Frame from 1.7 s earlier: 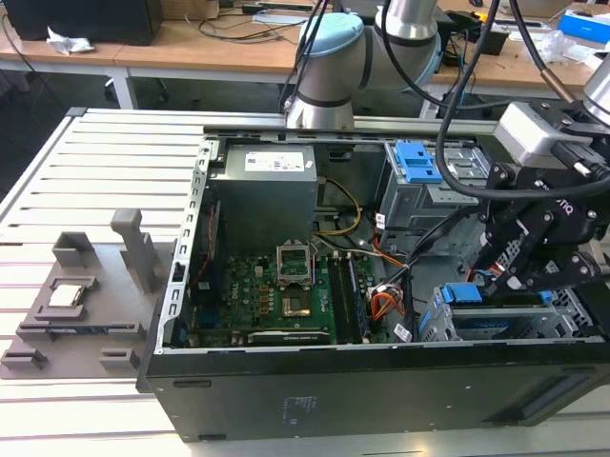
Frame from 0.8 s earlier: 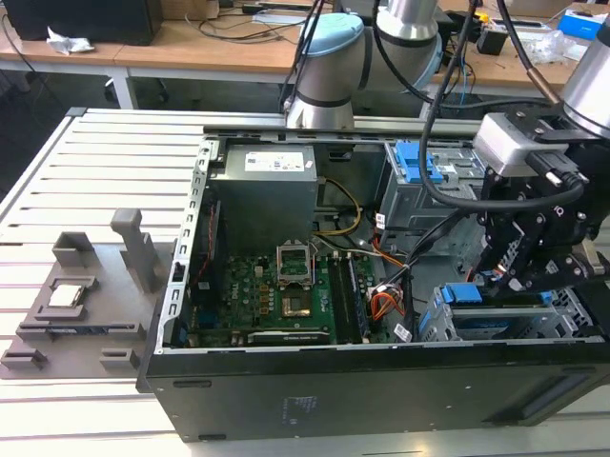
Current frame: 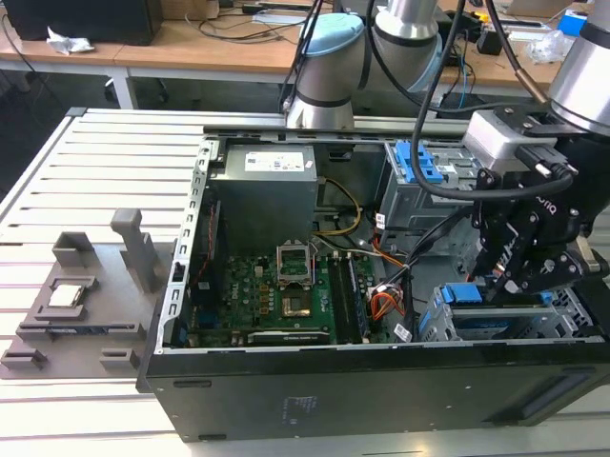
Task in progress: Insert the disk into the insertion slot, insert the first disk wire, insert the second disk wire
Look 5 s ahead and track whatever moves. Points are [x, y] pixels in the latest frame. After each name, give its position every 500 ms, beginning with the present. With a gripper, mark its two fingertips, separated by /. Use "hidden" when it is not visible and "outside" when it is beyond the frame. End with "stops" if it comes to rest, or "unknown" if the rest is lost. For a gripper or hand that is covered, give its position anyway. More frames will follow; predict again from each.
gripper: [485, 270]/[502, 293] [484, 271]/[501, 294] [483, 272]/[501, 295] [489, 280]/[495, 288] [490, 282]/[493, 286] [488, 274]/[491, 277] [491, 272]/[493, 275] [492, 271]/[495, 274] [493, 270]/[496, 273] [491, 266]/[498, 276] [489, 262]/[496, 271]

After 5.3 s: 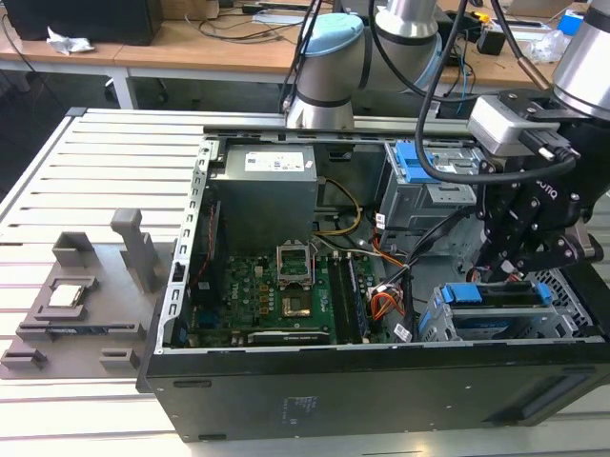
gripper: [490, 262]/[497, 272] [488, 260]/[499, 275] [488, 261]/[500, 275] [485, 264]/[496, 279] [485, 267]/[496, 281] [488, 270]/[494, 278] [488, 271]/[494, 278] [487, 270]/[496, 281] [492, 269]/[503, 282] [492, 267]/[504, 279] [490, 264]/[502, 275]

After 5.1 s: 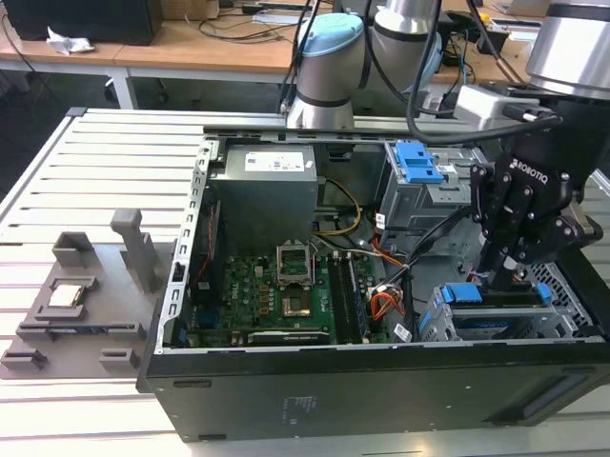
gripper: [491, 265]/[503, 277] [490, 269]/[502, 280] [488, 271]/[500, 282] [488, 272]/[499, 283] [492, 277]/[495, 279] [490, 274]/[492, 277] [491, 274]/[493, 276] [494, 270]/[497, 273] [489, 262]/[491, 265] [491, 264]/[493, 267] [493, 266]/[495, 269]

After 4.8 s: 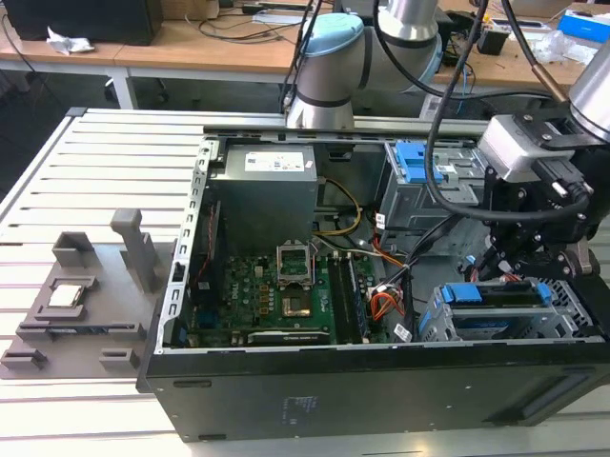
blue SATA data cable: [475, 265] [479, 267] [483, 269] [485, 269] [487, 269] [489, 270] [490, 270] [491, 272] [492, 273] stops
gripper: [492, 265]/[494, 268] [495, 268]/[497, 272] [500, 273]/[502, 276] [502, 272]/[504, 275] [505, 272]/[506, 276] [506, 273]/[508, 277] [507, 274]/[509, 277] [507, 275]/[508, 279] [507, 278]/[508, 281] stops

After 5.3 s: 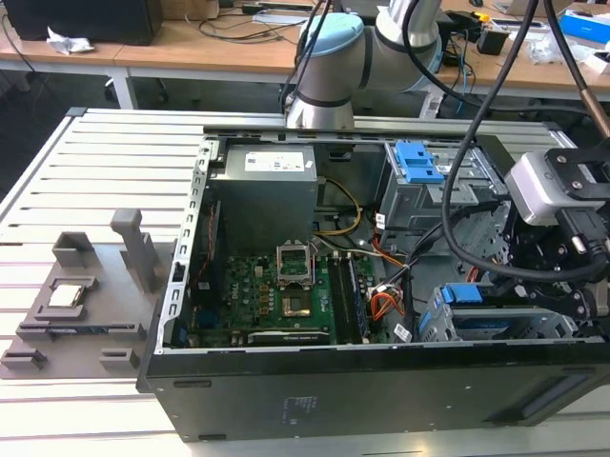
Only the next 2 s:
gripper: [506, 277]/[511, 288] [517, 266]/[522, 276] [530, 266]/[530, 267] [536, 262]/[536, 262] [546, 249]/[547, 250]

